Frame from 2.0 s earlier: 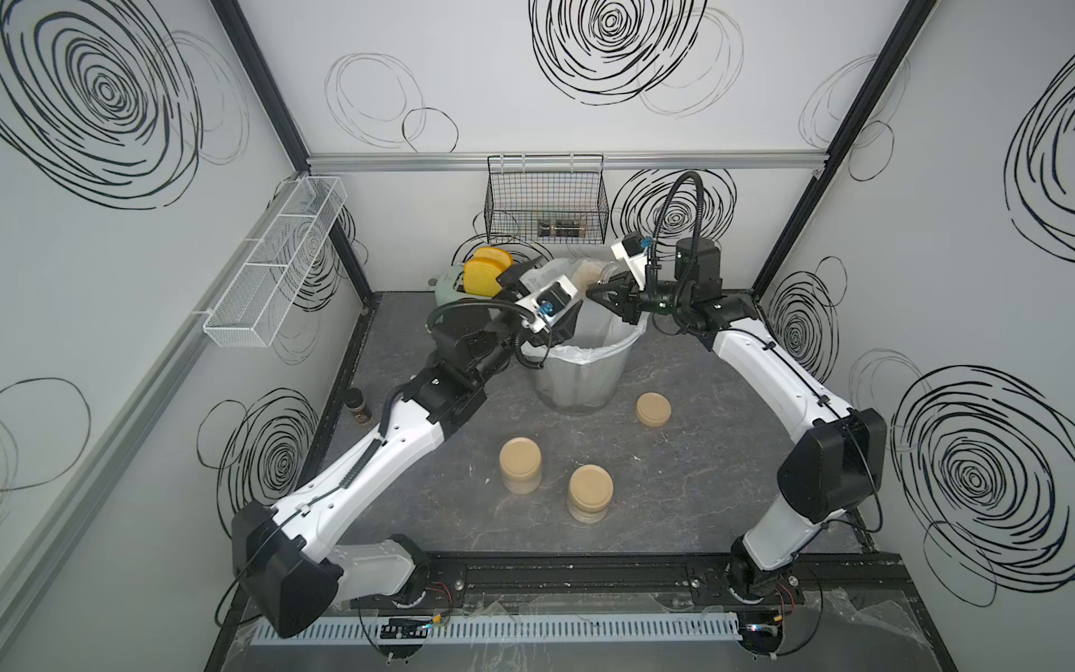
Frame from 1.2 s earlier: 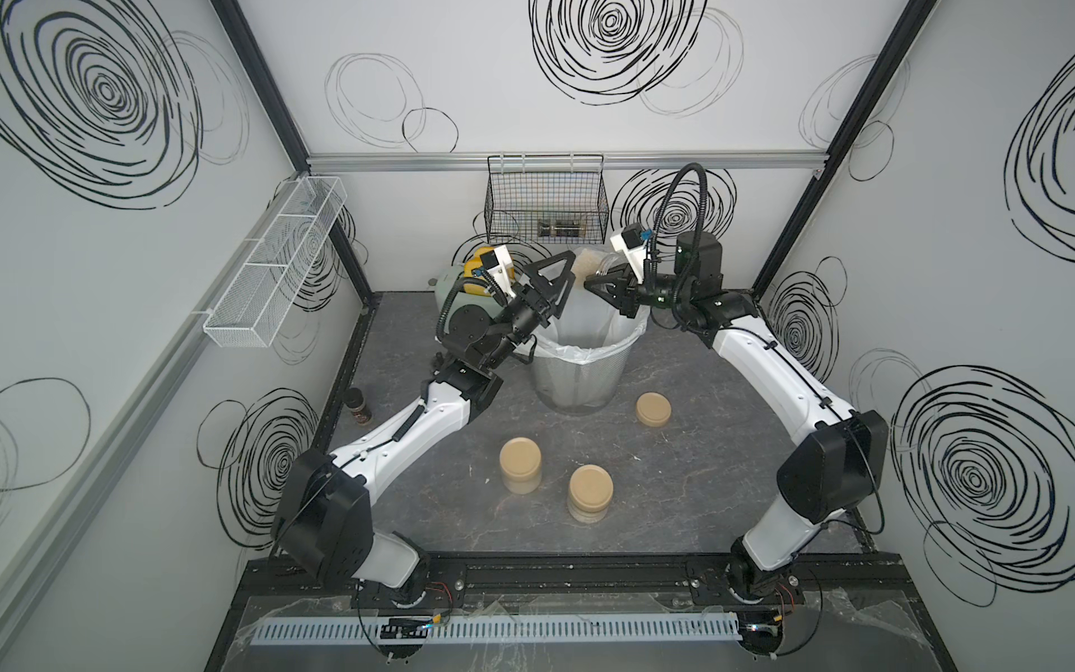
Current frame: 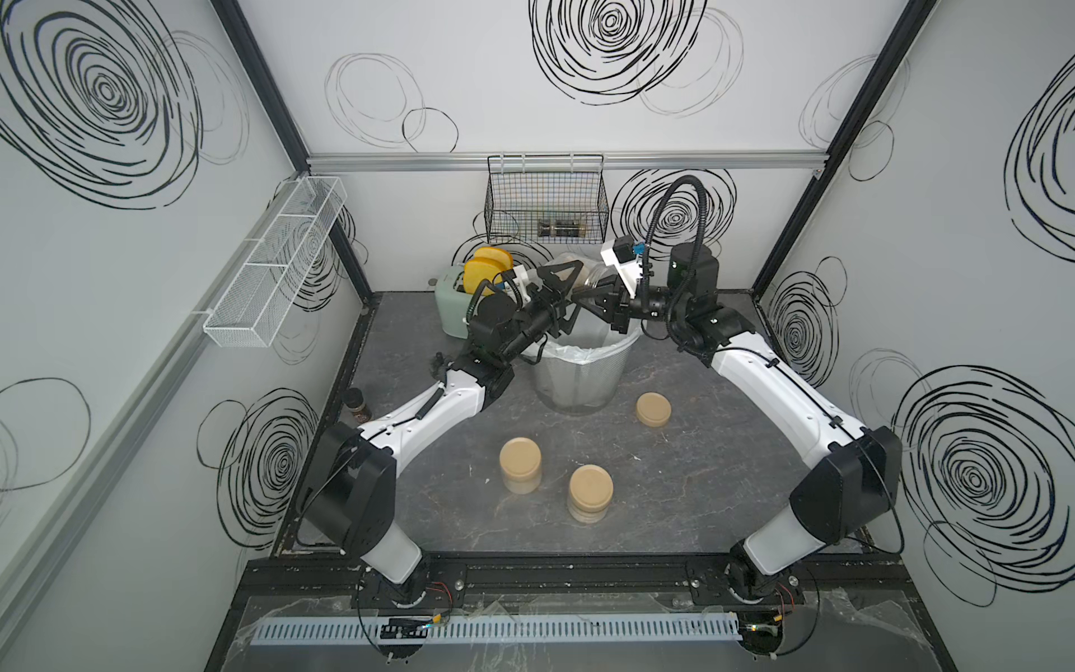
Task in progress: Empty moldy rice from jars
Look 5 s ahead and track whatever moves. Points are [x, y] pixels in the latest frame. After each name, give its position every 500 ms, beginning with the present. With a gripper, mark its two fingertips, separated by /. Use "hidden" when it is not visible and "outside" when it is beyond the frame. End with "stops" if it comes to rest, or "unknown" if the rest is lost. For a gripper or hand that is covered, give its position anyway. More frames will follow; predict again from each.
clear open jar: [583, 282] [583, 286] [583, 291] [583, 292] [583, 292] [578, 292] [572, 299] [567, 299] [563, 298] [563, 296] [564, 286]
robot's left gripper: [582, 297]/[581, 264] [586, 297]/[584, 265] [589, 292]/[584, 260] [589, 289]/[583, 259] [579, 284]/[577, 256] [564, 284]/[574, 260] [561, 285]/[579, 265] [557, 285]/[578, 267] [553, 284]/[577, 268] [554, 282]/[580, 267] [555, 271]/[584, 260]
robot's right gripper: [571, 297]/[573, 293] [573, 301]/[575, 297] [573, 307]/[574, 302] [571, 313]/[574, 301] [597, 312]/[608, 288] [651, 353]/[673, 336] [652, 390]/[675, 384] [647, 394]/[668, 392] stops

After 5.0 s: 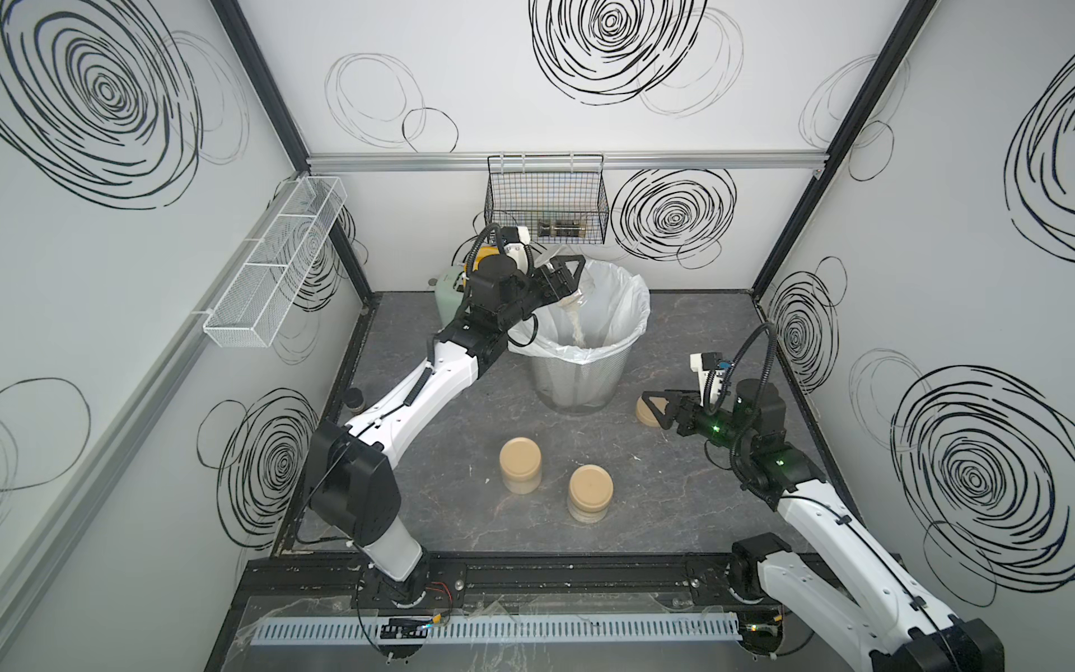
clear open jar: [564, 286] [568, 277] [579, 267] [595, 265] [607, 275] [596, 275] [580, 270] [594, 274] [604, 280] [594, 278] [582, 273]
robot's left gripper: [555, 271]/[584, 260] [559, 271]/[591, 263] [566, 259]/[604, 259] [572, 252]/[613, 264] [579, 253]/[617, 279] [573, 254]/[608, 281] [558, 260]/[598, 275] [572, 259]/[612, 279] [568, 257]/[608, 279] [569, 264]/[609, 285] [554, 262]/[593, 265]
robot's right gripper: [642, 395]/[663, 393] [642, 397]/[662, 394] [642, 402]/[663, 397] [641, 411]/[661, 406] [643, 414]/[662, 411] [641, 417]/[661, 415] [639, 419]/[658, 417] [638, 419]/[657, 418] [638, 419]/[656, 418] [637, 420]/[656, 418] [641, 403]/[659, 399]

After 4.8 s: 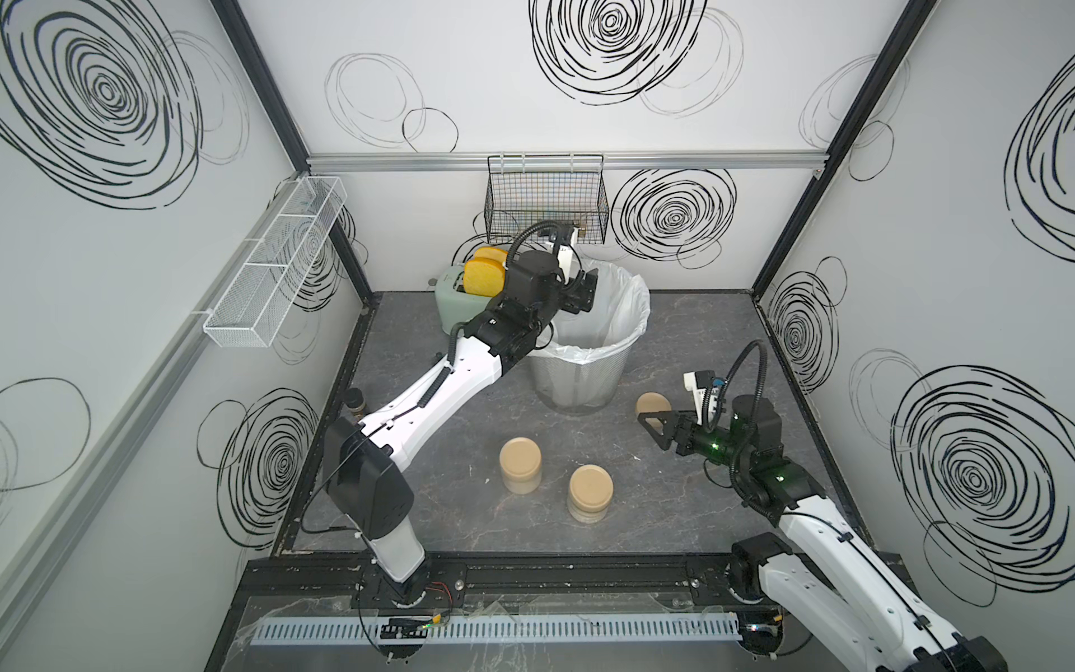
clear open jar: [580, 270] [586, 278] [592, 282] [600, 279] [610, 273] [653, 269] [696, 294] [671, 340] [657, 342] stops
robot's left gripper: [556, 260]/[598, 273] [561, 266]/[588, 256] [576, 256]/[586, 238] [582, 261]/[589, 241] [588, 270]/[592, 248] [513, 267]/[530, 252] [474, 317]/[513, 309] [480, 348]/[520, 350] [491, 370]/[531, 377] [491, 377]/[534, 385] [487, 376]/[530, 387]
robot's right gripper: [638, 417]/[657, 416] [649, 360]/[659, 354] [619, 324]/[625, 314] [605, 307]/[609, 297] [598, 300]/[599, 296] [636, 275]/[638, 272] [680, 302]/[684, 303] [650, 342]/[654, 344] [641, 344]/[646, 345] [640, 332]/[656, 336] [647, 318]/[669, 324]

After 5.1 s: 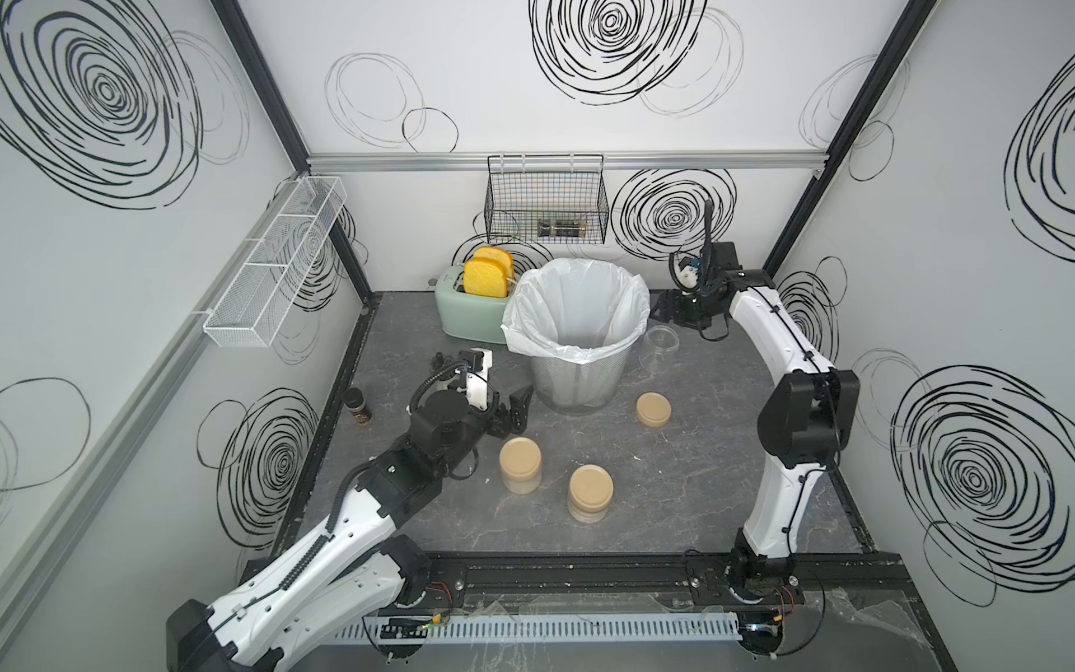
rice jar with tan lid: [590, 494] [590, 494] [590, 494] [590, 494] [590, 494] [590, 494] [590, 494] [590, 494] [594, 484] [617, 435] [625, 406]
robot's left gripper: [488, 377]/[531, 387] [488, 374]/[531, 384] [483, 378]/[525, 383] [481, 379]/[522, 382] [477, 383]/[518, 385] [477, 384]/[517, 386] [475, 385]/[515, 386] [475, 386]/[515, 388] [476, 387]/[515, 388] [498, 385]/[535, 401] [564, 399]/[586, 447]
robot's right gripper: [651, 315]/[674, 321] [630, 393]/[661, 389] [579, 461]/[606, 433] [553, 489]/[578, 451] [564, 502]/[588, 462] [572, 511]/[597, 471] [574, 507]/[597, 472] [574, 508]/[598, 472] [577, 508]/[599, 474] [602, 446]/[630, 425] [622, 406]/[643, 397]

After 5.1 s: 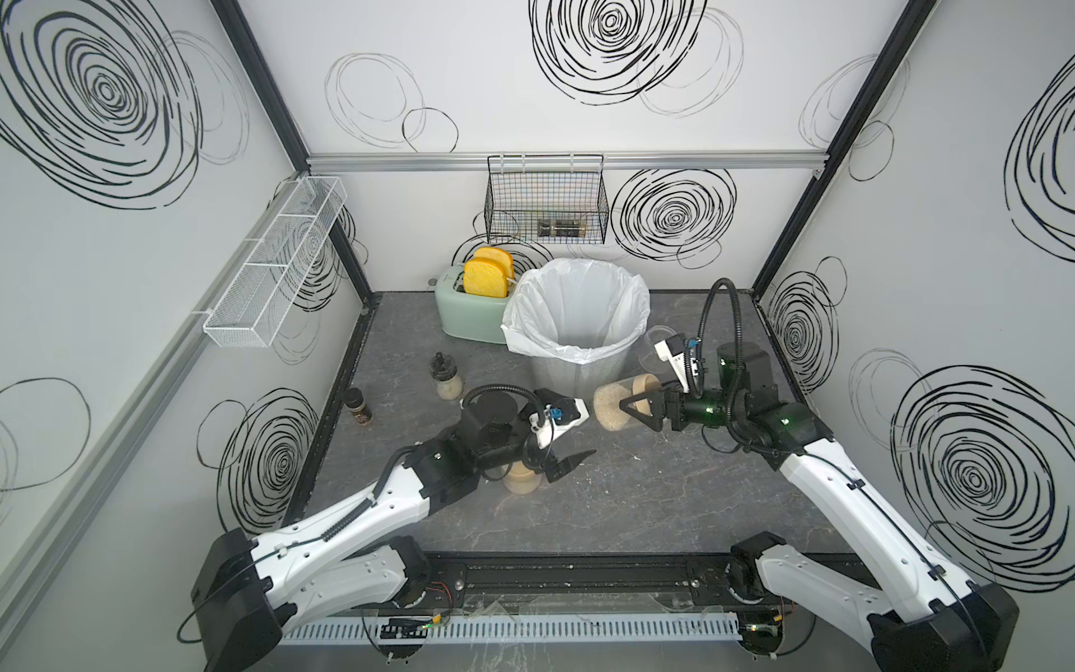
rice jar with tan lid: [627, 402] [621, 408] [617, 412] [613, 415] [603, 413] [593, 412] [598, 415] [595, 417] stops
robot's left gripper: [574, 402]/[593, 451] [594, 396]/[612, 447] [603, 395]/[620, 445] [603, 397]/[620, 442] [579, 397]/[604, 434] [585, 398]/[610, 436] [588, 401]/[612, 440] [589, 405]/[611, 445] [604, 408]/[609, 446] stops
robot's right gripper: [621, 405]/[640, 395] [617, 410]/[631, 401] [606, 421]/[618, 407] [607, 420]/[619, 406] [620, 410]/[634, 389] [615, 403]/[630, 384] [598, 412]/[615, 393] [599, 414]/[613, 397] [601, 413]/[603, 381] [604, 420]/[597, 379] [602, 421]/[596, 375]

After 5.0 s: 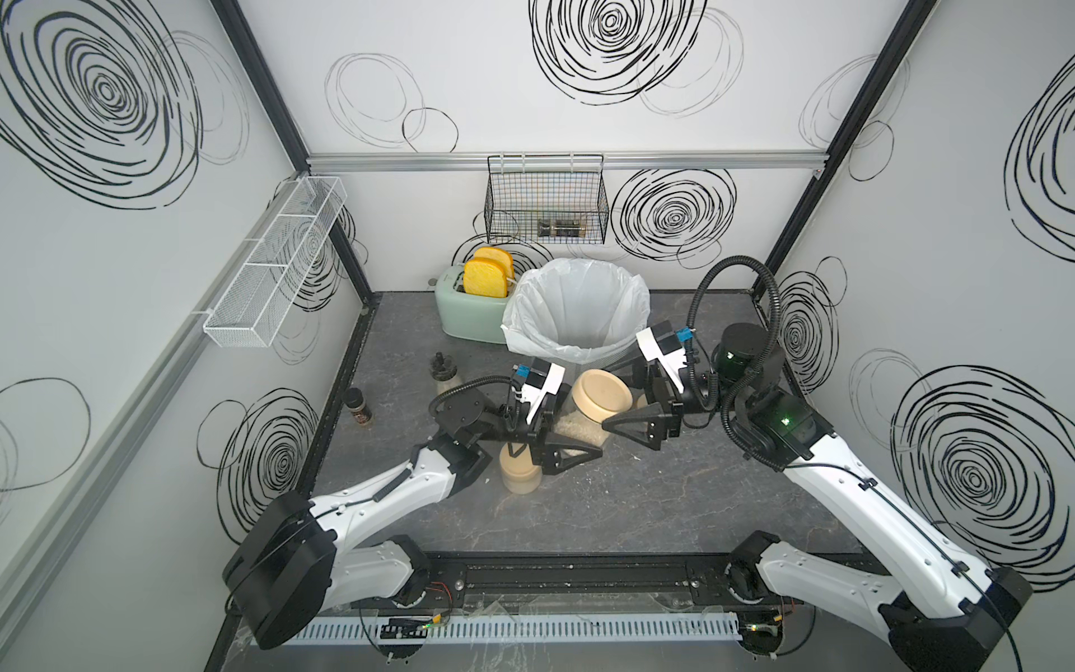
rice jar with tan lid: [590, 412] [574, 400] [562, 393] [566, 398] [570, 403] [573, 406] [575, 405] [579, 406] stops
robot's left gripper: [607, 410]/[602, 451] [595, 400]/[594, 442] [557, 376]/[581, 411] [554, 387]/[587, 423] [563, 387]/[596, 424] [562, 386]/[595, 423] [563, 386]/[596, 422] [571, 390]/[598, 428] [597, 405]/[604, 441] [607, 413]/[601, 449] [603, 403]/[601, 441]
robot's right gripper: [602, 421]/[596, 375] [602, 418]/[599, 373] [611, 417]/[614, 374] [596, 393]/[608, 362] [584, 388]/[601, 361] [582, 387]/[599, 361] [579, 393]/[592, 369] [580, 394]/[591, 370] [588, 400]/[592, 368] [594, 414]/[589, 368] [590, 424]/[588, 376]

